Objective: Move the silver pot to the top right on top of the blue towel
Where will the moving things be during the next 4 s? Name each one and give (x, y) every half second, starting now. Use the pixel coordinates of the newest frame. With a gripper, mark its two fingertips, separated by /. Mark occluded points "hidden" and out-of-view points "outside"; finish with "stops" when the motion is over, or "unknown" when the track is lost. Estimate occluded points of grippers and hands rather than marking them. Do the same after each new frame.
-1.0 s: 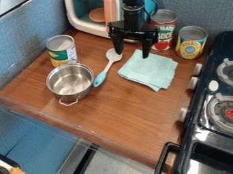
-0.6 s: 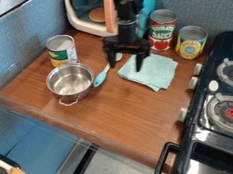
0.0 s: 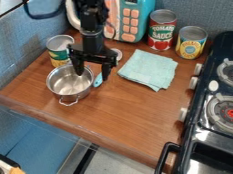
silver pot: (70, 82) (70, 82) (68, 82) (86, 77) (118, 71) (144, 65) (146, 66) (148, 66) (149, 66)
black robot gripper: (80, 76)/(104, 81) (80, 87)/(100, 90) (85, 87)/(93, 90) (104, 82)/(110, 86) (135, 75)/(141, 79) (159, 70)/(166, 73) (155, 67)/(169, 71) (150, 65)/(172, 68) (147, 64)/(174, 67)

